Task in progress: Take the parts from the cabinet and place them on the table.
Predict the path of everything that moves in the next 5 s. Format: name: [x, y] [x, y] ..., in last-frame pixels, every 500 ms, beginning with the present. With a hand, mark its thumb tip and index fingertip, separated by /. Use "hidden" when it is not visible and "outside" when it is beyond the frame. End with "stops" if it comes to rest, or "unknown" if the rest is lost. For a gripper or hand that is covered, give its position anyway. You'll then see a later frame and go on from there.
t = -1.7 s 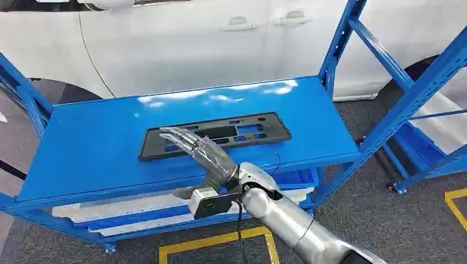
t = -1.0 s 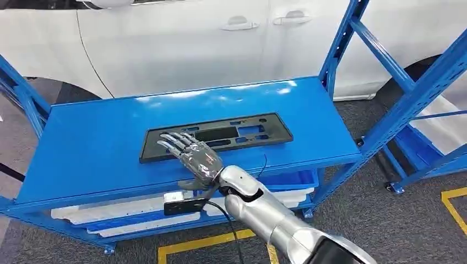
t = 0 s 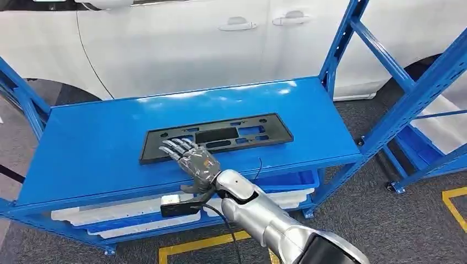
black license plate bracket: [215, 137] [208, 142] [212, 152] [219, 159] [224, 156] [226, 155] [228, 153] [232, 150] [228, 128] [223, 91] [259, 105]
right robot hand: [181, 187]/[159, 148] [180, 189]/[163, 143] [174, 188]/[165, 141] [178, 185]/[173, 142] [202, 181]/[189, 142] [220, 173]/[200, 139] [225, 166]/[206, 142] [227, 163]/[216, 150] [229, 148]/[226, 137] [231, 123]/[238, 109] [257, 151]/[268, 128]

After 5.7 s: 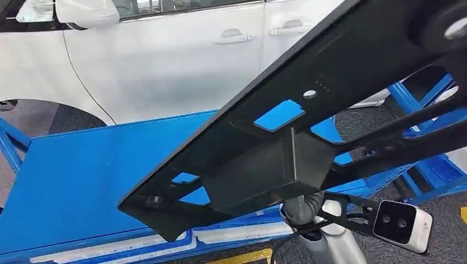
black license plate bracket: [310, 124] [315, 140] [320, 156] [318, 156] [315, 153] [311, 150] [316, 146] [320, 142] [316, 142] [312, 142] [319, 160]
right robot hand: [293, 191]/[310, 153] [292, 210]/[307, 161] [291, 228]/[303, 170] [291, 228]/[304, 170] [292, 222]/[305, 169] [293, 217]/[306, 168] [296, 212]/[312, 165] [299, 208]/[317, 162] [295, 207]/[313, 161] [292, 206]/[309, 161] [299, 223]/[305, 170]

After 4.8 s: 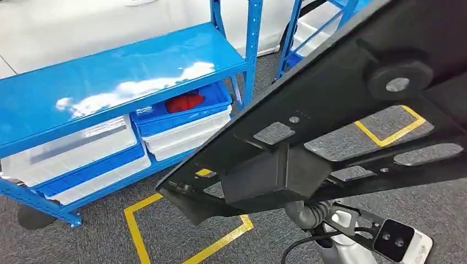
black license plate bracket: [310, 142] [326, 178] [314, 172] [300, 156] [282, 146] [278, 136] [283, 129] [278, 127] [263, 124] stops
right robot hand: [290, 205]/[306, 160] [306, 241]/[299, 178] [293, 239]/[287, 177] [277, 227]/[291, 172] [262, 211]/[269, 158] [258, 200]/[259, 148] [260, 191]/[262, 143] [259, 186]/[261, 141] [250, 179]/[252, 137] [246, 175]/[250, 135] [248, 176]/[252, 138]

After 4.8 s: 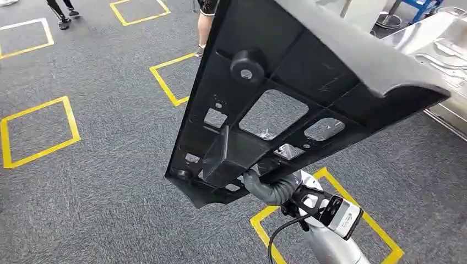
black license plate bracket: [263, 123] [257, 125] [260, 125] [260, 125] [258, 124] [256, 124] [256, 127] [258, 131] [262, 135] [267, 134] [270, 132]
right robot hand: [250, 174]/[254, 136] [247, 178]/[250, 139] [248, 177]/[251, 137] [248, 177]/[251, 137] [246, 177]/[249, 138] [244, 177]/[248, 138] [244, 181]/[249, 140] [245, 186]/[249, 143] [248, 188]/[251, 146] [251, 188]/[254, 145] [253, 187]/[257, 144]

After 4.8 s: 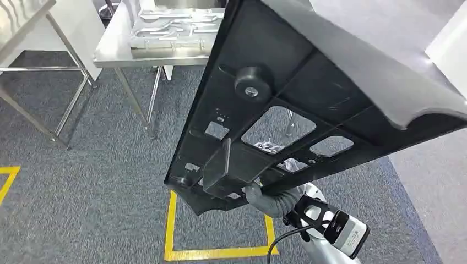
black license plate bracket: [267, 133] [273, 130] [281, 128] [291, 131] [304, 138] [302, 133] [279, 128] [248, 128] [222, 128] [221, 126] [240, 98]
right robot hand: [252, 188]/[255, 145] [255, 186]/[259, 143] [260, 186]/[263, 142] [267, 191]/[270, 143] [277, 202]/[282, 148] [277, 195]/[280, 142] [262, 189]/[261, 139] [243, 188]/[240, 143] [227, 189]/[222, 148] [224, 185]/[221, 146] [236, 154]/[240, 119]

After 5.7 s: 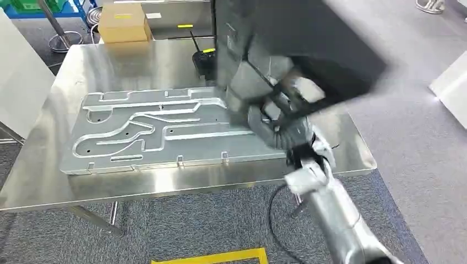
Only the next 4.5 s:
black license plate bracket: [266, 58] [222, 36] [194, 54] [206, 100] [223, 129] [233, 132] [241, 133] [236, 133] [242, 135] [234, 131]
right robot hand: [253, 112]/[266, 82] [238, 81]/[239, 53] [208, 77]/[197, 58] [210, 114]/[198, 99] [219, 140]/[210, 127] [228, 144]/[219, 132] [230, 149]/[217, 127] [258, 144]/[252, 88] [335, 152]/[372, 65] [387, 189]/[441, 115]

